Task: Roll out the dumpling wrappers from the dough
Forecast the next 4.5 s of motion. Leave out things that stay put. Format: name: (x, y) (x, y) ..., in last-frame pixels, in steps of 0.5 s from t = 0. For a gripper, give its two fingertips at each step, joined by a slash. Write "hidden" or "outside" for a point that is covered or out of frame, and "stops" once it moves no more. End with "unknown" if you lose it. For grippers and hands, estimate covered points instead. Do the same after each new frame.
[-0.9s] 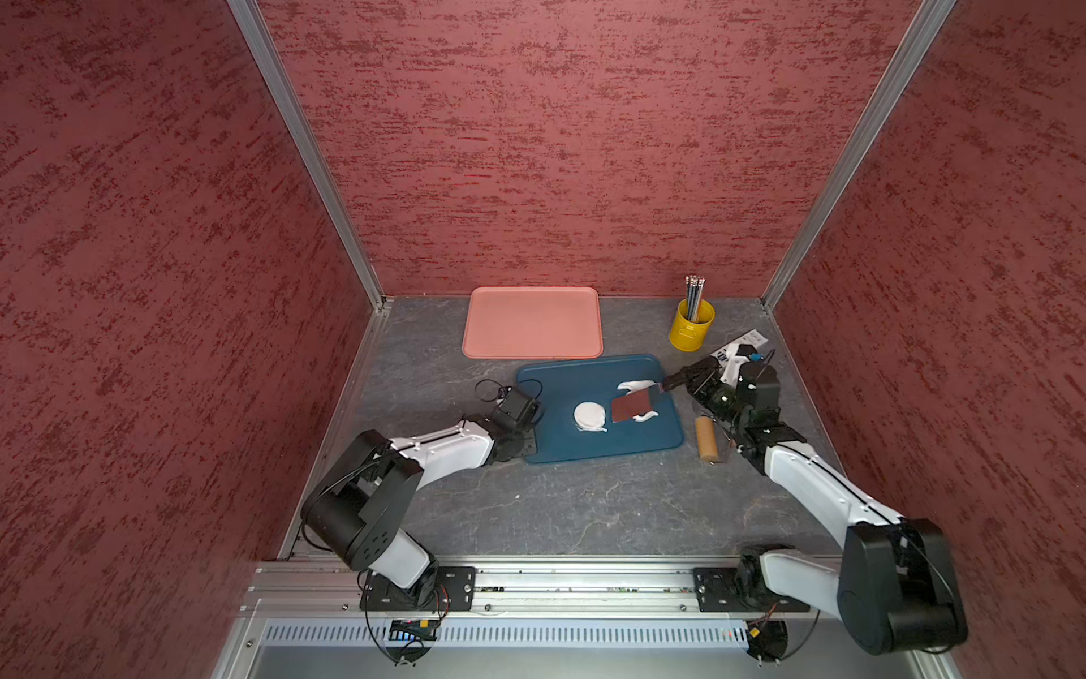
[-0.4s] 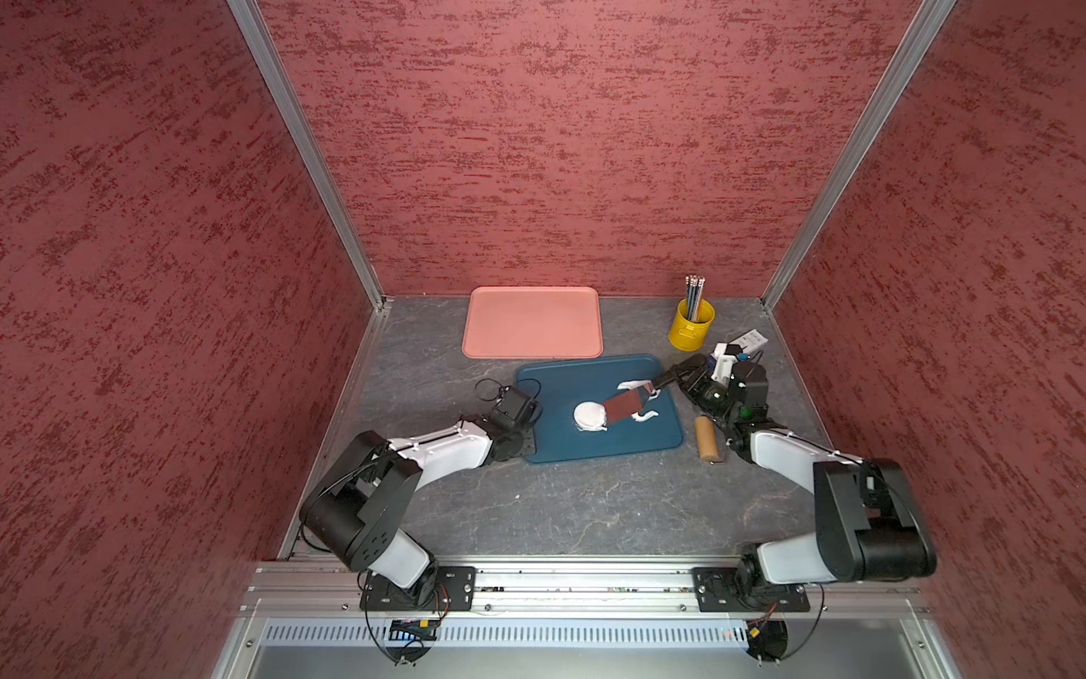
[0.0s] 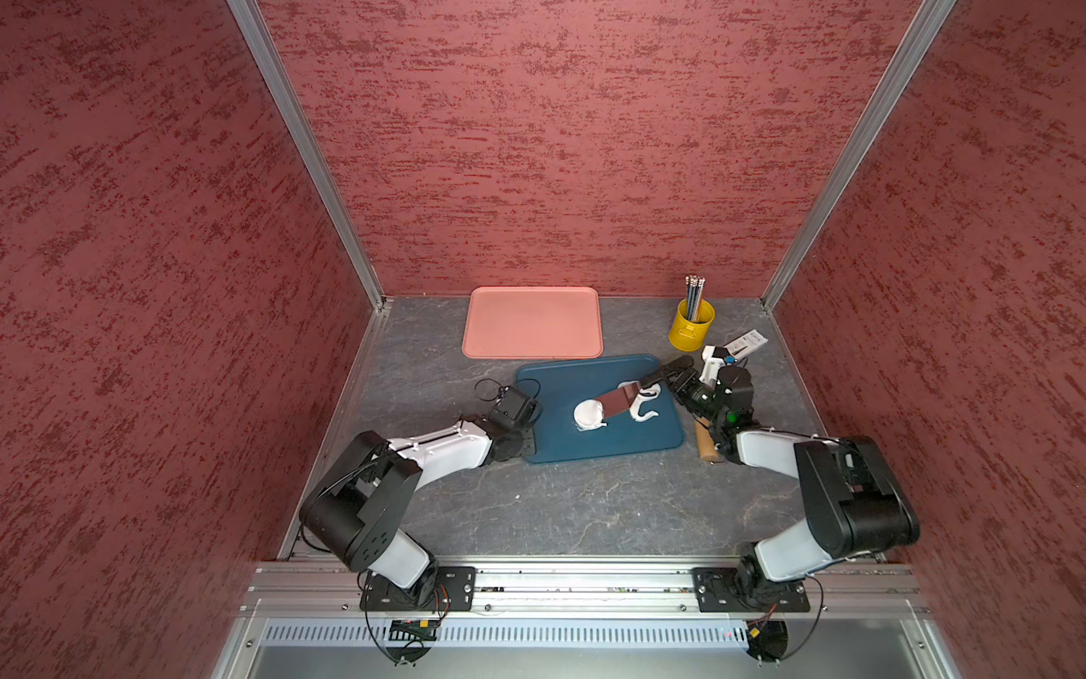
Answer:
metal spatula with black handle: (633, 392) (623, 399) (618, 348) (581, 323) (576, 311) (562, 308) (501, 359) (459, 418) (460, 411) (460, 409)
round white dumpling wrapper: (587, 414) (577, 418) (572, 365) (550, 346) (550, 336) stops
robot's left gripper: (521, 442)/(522, 442) (520, 441)/(522, 441) (507, 430)/(522, 428) (497, 399)/(513, 396) (488, 394)/(506, 389) (474, 385)/(494, 379) (421, 390)/(447, 378) (415, 399)/(446, 383) (394, 396)/(436, 374) (411, 378)/(453, 372)
robot's right gripper: (659, 368)/(662, 371) (649, 376)/(651, 380) (647, 327)/(648, 331) (596, 277)/(600, 280) (588, 279)/(594, 280) (587, 268)/(593, 268) (501, 331)/(505, 332) (471, 371)/(478, 373) (498, 367)/(531, 370) (690, 362)/(734, 370)

